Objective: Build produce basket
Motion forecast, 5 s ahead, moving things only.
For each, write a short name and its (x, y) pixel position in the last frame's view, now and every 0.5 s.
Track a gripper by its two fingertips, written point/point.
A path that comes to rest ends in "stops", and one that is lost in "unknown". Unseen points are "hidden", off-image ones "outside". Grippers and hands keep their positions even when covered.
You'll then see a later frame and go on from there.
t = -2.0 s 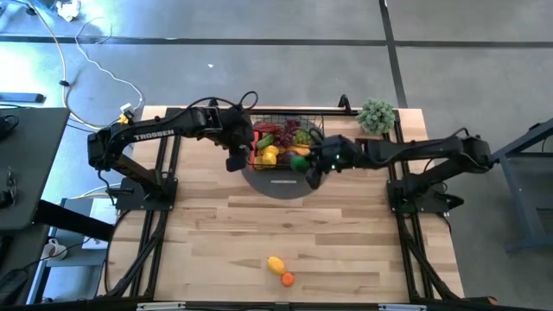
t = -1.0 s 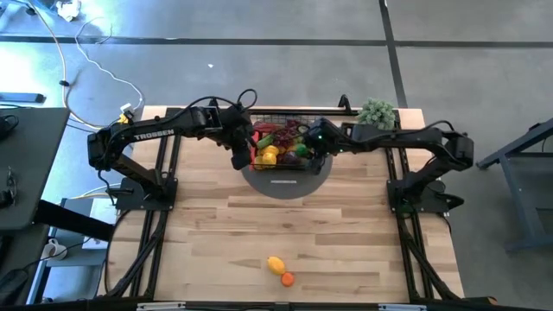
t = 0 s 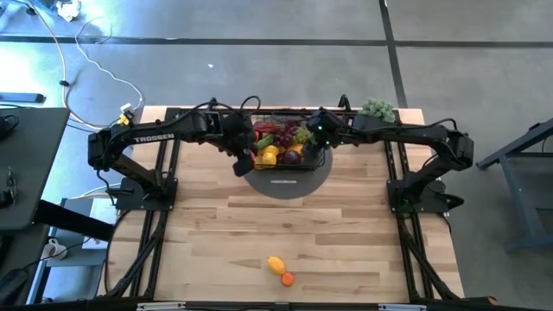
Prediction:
yellow lemon: (276, 265) (276, 265) (276, 265) (276, 265) (276, 265) (276, 265) (276, 266) (276, 267) (276, 267) (274, 265) (280, 239)
robot's left gripper: (249, 149)/(253, 162) (261, 169)/(260, 185) (269, 193)/(264, 210) (273, 220)/(265, 237) (277, 241)/(268, 257) (282, 254)/(272, 269) (283, 258)/(273, 273) (280, 259)/(271, 273) (280, 259)/(272, 271) (276, 260)/(271, 269) (279, 240)/(275, 248)
robot's right gripper: (304, 146)/(313, 137) (303, 132)/(314, 128) (305, 136)/(317, 131) (305, 148)/(317, 141) (308, 152)/(320, 145) stops

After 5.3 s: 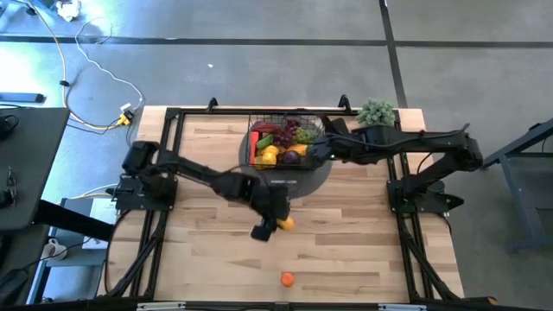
yellow lemon: (284, 222) (297, 173) (300, 145) (300, 137) (298, 143) stops
robot's left gripper: (286, 219)/(282, 228) (297, 171)/(297, 180) (299, 138)/(300, 147) (298, 133)/(300, 141) (296, 132)/(300, 145) (284, 132)/(288, 145) (266, 139)/(270, 153) (250, 154)/(255, 168) (229, 169)/(235, 183) (225, 170)/(231, 184) (225, 173)/(231, 187)
robot's right gripper: (315, 147)/(328, 141) (320, 140)/(334, 135) (322, 138)/(336, 134) (323, 137)/(337, 133) (322, 139)/(336, 136) (316, 156)/(329, 151) (309, 184)/(319, 174) (300, 223)/(302, 207) (295, 254)/(293, 238) (294, 278)/(289, 262) (291, 288)/(285, 272)

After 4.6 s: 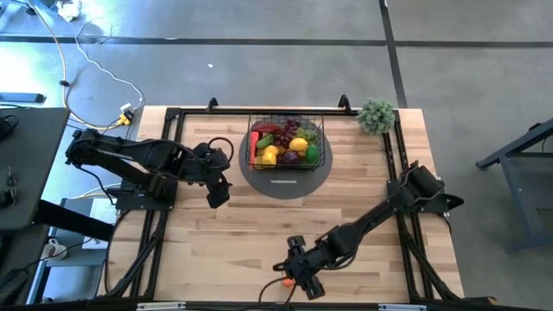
small orange: (287, 279) hidden hidden hidden hidden hidden (268, 203) hidden hidden hidden hidden
robot's left gripper: (225, 170)/(231, 184) (225, 173)/(231, 188) (225, 173)/(231, 187) (222, 180)/(226, 194) (220, 182)/(222, 195) (207, 184)/(208, 194) (207, 184)/(207, 194) (206, 180)/(204, 190) (203, 169)/(201, 179) (211, 176)/(209, 186) (218, 181)/(216, 190)
robot's right gripper: (294, 283)/(288, 267) (290, 288)/(284, 273) (289, 287)/(284, 272) (288, 285)/(284, 274) (283, 276)/(282, 268) (275, 247)/(276, 239) (265, 216)/(268, 209) (264, 177)/(269, 172) (273, 145)/(279, 141) (289, 131)/(295, 128) (301, 124)/(308, 121)

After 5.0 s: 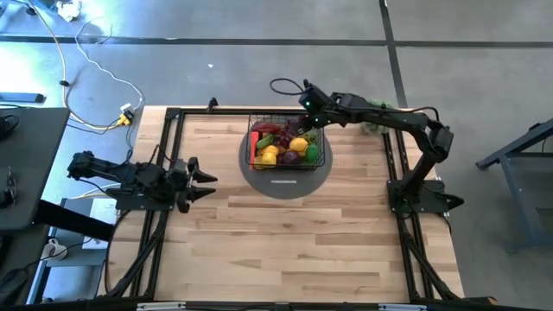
robot's right gripper: (301, 124)/(308, 121) (305, 132)/(311, 129) (304, 133)/(314, 128) (296, 135)/(307, 128) (292, 142)/(300, 130) (319, 147)/(325, 133) (345, 162)/(349, 149) (348, 172)/(350, 160) (345, 176)/(347, 164) stops

